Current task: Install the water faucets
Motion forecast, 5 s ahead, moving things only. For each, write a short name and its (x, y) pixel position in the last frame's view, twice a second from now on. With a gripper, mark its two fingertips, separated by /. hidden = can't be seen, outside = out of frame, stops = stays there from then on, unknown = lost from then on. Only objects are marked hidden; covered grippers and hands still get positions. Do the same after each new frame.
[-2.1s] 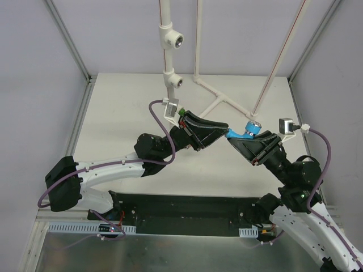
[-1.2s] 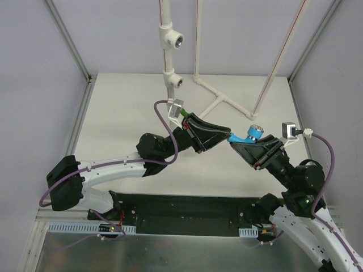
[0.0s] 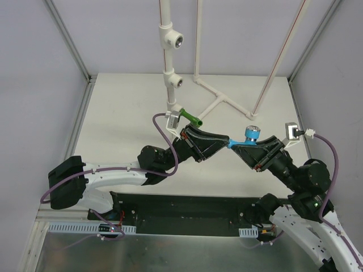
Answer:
blue faucet: (245, 140) (248, 138) (253, 135) (253, 139) (251, 144) (245, 157) (244, 159) (246, 154) (248, 148) (250, 146) (251, 144)
robot's left gripper: (228, 141)/(228, 143) (229, 139)/(229, 140) (237, 127)/(237, 129) (239, 127)/(239, 129) (237, 133)/(237, 135) (233, 143)/(233, 145) (232, 144)/(232, 146) (231, 141)/(231, 143) (233, 134)/(233, 136) (237, 131)/(236, 133) (237, 131)/(236, 133)
robot's right gripper: (234, 144)/(234, 143) (234, 144)/(234, 142) (238, 140)/(237, 138) (238, 144)/(237, 142) (236, 147)/(234, 143) (239, 148)/(239, 144) (238, 150)/(238, 146) (235, 153)/(234, 148) (234, 153)/(233, 148) (233, 152)/(230, 147) (232, 150)/(231, 148)

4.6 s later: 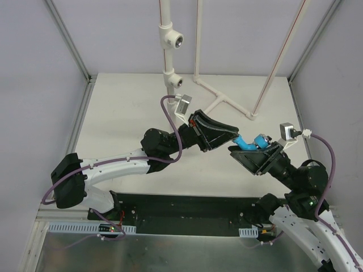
robot's left gripper: (237, 131)/(237, 133) (237, 131)/(236, 133) (234, 135)/(233, 137) (231, 141)/(231, 142) (229, 137)/(228, 145) (229, 142)/(229, 142) (231, 139)/(231, 139) (228, 141)/(228, 146) (162, 120)/(176, 134) (154, 93)/(173, 105) (175, 87)/(183, 93)
robot's right gripper: (232, 152)/(230, 147) (232, 150)/(231, 148) (230, 152)/(230, 150) (229, 156)/(229, 154) (231, 152)/(231, 150) (232, 152)/(232, 150) (231, 154)/(231, 151) (231, 155)/(232, 153) (233, 150)/(235, 148) (234, 152)/(236, 150) (240, 151)/(243, 150)

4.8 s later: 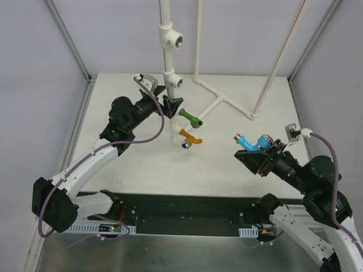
blue faucet: (255, 146) (248, 138) (242, 130) (231, 128) (217, 129) (212, 129) (208, 130) (205, 131) (203, 133) (203, 136) (203, 137)
white pipe frame with threaded sockets: (214, 73) (216, 76) (217, 80) (219, 81) stops
robot's left gripper: (167, 86)/(182, 97) (183, 92)/(186, 95) (190, 126)/(192, 131) (191, 126)/(194, 131) (192, 126)/(195, 131) (192, 126)/(195, 131) (192, 127)/(195, 132) (192, 129)/(195, 133) (190, 132)/(193, 136) stops
robot's right gripper: (236, 153)/(238, 151) (244, 149)/(247, 148) (237, 137)/(242, 135) (220, 142)/(226, 137) (210, 135)/(216, 130) (203, 137)/(209, 132) (203, 135)/(209, 130) (201, 137)/(206, 131) (201, 136)/(206, 129) (204, 130)/(208, 123) (203, 130)/(206, 123)

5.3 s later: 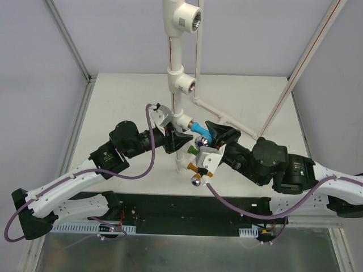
blue faucet: (202, 135) (202, 130) (203, 128) (204, 126) (206, 125) (208, 125) (210, 126) (213, 128) stops
robot's right gripper: (202, 130)/(205, 123) (198, 133)/(202, 126) (192, 138)/(197, 132) (188, 139)/(192, 135) (187, 136)/(189, 136) (192, 132)/(190, 135) (193, 132)/(189, 140) (199, 138)/(196, 147) (228, 149)/(227, 149) (237, 151)/(252, 130) (221, 148)/(233, 129)

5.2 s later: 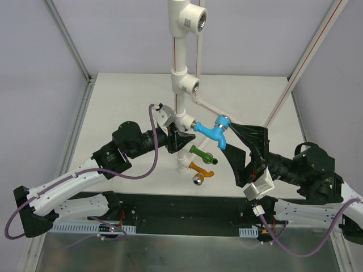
blue faucet: (214, 130) (213, 131) (211, 136) (210, 139) (210, 140) (210, 139) (210, 139) (208, 139) (207, 139) (210, 138) (213, 136)
robot's right gripper: (219, 144)/(229, 126) (212, 135)/(214, 129) (212, 141)/(215, 133) (211, 141)/(212, 139) (231, 134)/(224, 142) (242, 149)/(258, 128) (216, 151)/(226, 129) (204, 152)/(208, 138) (202, 148)/(207, 137) (213, 133)/(216, 129) (235, 129)/(229, 140)

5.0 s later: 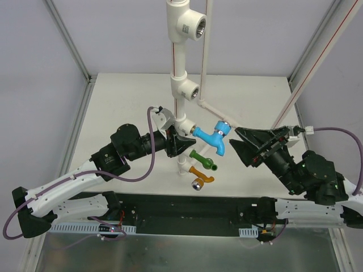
robot's right gripper: (238, 129)/(232, 140) (234, 146)/(251, 126) (220, 149)/(233, 128) (206, 142)/(208, 134) (204, 141)/(208, 134) (213, 139)/(212, 141) (245, 133)/(243, 135) (233, 151)/(250, 126) (208, 151)/(212, 137) (207, 142)/(211, 135) (222, 136)/(217, 144)

